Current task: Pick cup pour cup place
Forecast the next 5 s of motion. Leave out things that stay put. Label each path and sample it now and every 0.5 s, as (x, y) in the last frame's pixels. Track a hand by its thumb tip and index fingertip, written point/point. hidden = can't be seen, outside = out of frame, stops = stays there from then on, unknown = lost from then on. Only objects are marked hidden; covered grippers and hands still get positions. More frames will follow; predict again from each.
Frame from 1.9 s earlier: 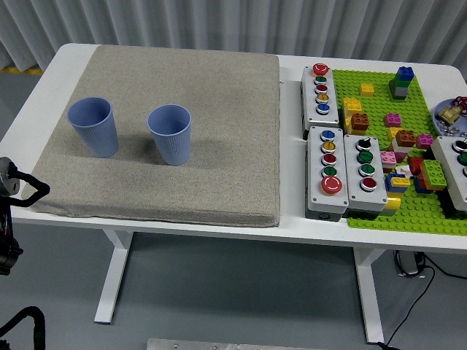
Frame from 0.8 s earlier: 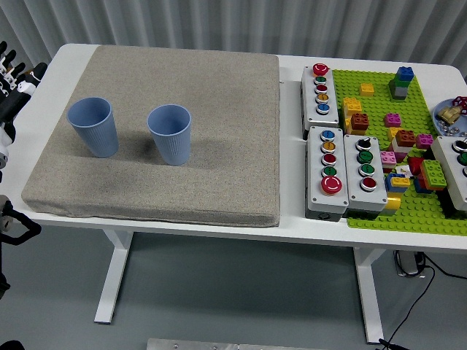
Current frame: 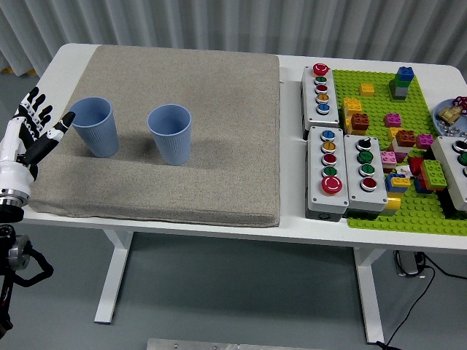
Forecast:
white and black robot hand: (72, 114)/(36, 89) (74, 120)/(34, 98) (83, 130)/(45, 104) (97, 140)/(58, 107) (101, 147)/(61, 112) (109, 145)/(69, 113) (111, 144)/(70, 112) (111, 142)/(70, 111) (110, 141)/(70, 110) (111, 140)/(70, 108) (112, 136)/(71, 106)

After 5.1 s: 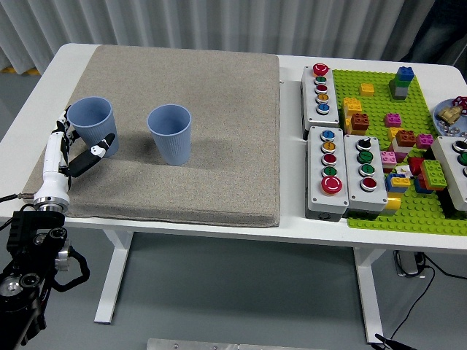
white and black robot hand: (113, 135)/(71, 105) (116, 133)/(73, 104) (115, 133)/(72, 104) (115, 133)/(74, 104) (114, 132)/(74, 104) (115, 132)/(74, 105) (115, 131)/(74, 105) (113, 130)/(75, 105) (113, 129)/(75, 104) (111, 130)/(75, 105) (110, 130)/(76, 113)

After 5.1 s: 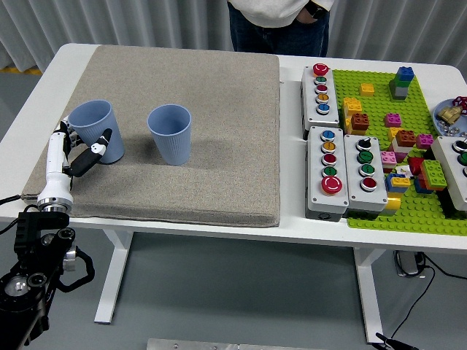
blue ribbed plastic cup: (97, 131) (101, 130) (97, 125) (95, 121) (96, 119) (99, 119) (98, 112) (107, 103) (117, 99) (122, 98) (124, 94)
white and black robot hand: (110, 131)/(76, 114) (113, 130)/(80, 114) (111, 126)/(77, 109) (110, 124)/(76, 104) (111, 122)/(77, 101) (115, 122)/(80, 100) (114, 118)/(80, 91) (122, 116)/(91, 78) (131, 117)/(106, 71) (137, 119)/(119, 69) (137, 117)/(125, 64)

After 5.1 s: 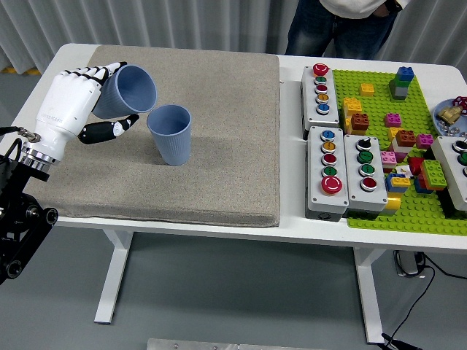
blue ribbed plastic cup: (125, 93) (127, 90) (130, 89) (134, 92) (135, 94) (134, 91) (135, 89) (136, 89) (136, 89) (135, 92) (132, 90)
white and black robot hand: (137, 116)/(125, 63) (139, 115)/(132, 62) (142, 115)/(138, 61) (144, 117)/(143, 64) (145, 119)/(145, 66) (144, 117)/(144, 64) (144, 115)/(145, 63) (144, 114)/(147, 63) (144, 114)/(148, 63) (143, 116)/(148, 66) (141, 115)/(144, 65)

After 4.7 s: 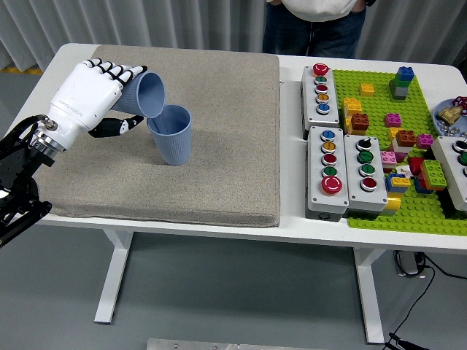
blue ribbed plastic cup: (134, 93) (131, 88) (133, 91) (137, 91) (135, 89) (135, 93) (134, 92) (144, 99) (145, 96) (143, 96) (123, 83)
white and black robot hand: (142, 117)/(147, 68) (139, 113)/(142, 63) (141, 115)/(145, 65) (145, 116)/(149, 66) (143, 115)/(147, 64) (143, 117)/(147, 68) (142, 116)/(146, 67) (150, 124)/(158, 74) (154, 121)/(158, 71) (153, 122)/(154, 70) (135, 102)/(119, 55)

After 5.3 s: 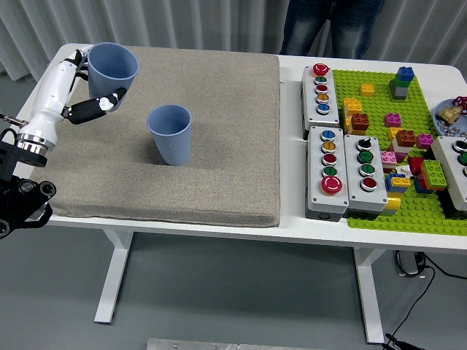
blue ribbed plastic cup: (112, 76) (102, 98) (109, 111) (113, 127) (120, 124) (123, 124) (124, 128) stops
white and black robot hand: (125, 90)/(98, 46) (113, 96)/(81, 83) (123, 111)/(90, 94) (125, 128)/(93, 112) (131, 126)/(100, 108) (136, 127)/(105, 106) (137, 131)/(107, 109) (139, 136)/(109, 112) (140, 136)/(105, 102) (136, 133)/(99, 96) (123, 120)/(84, 82)

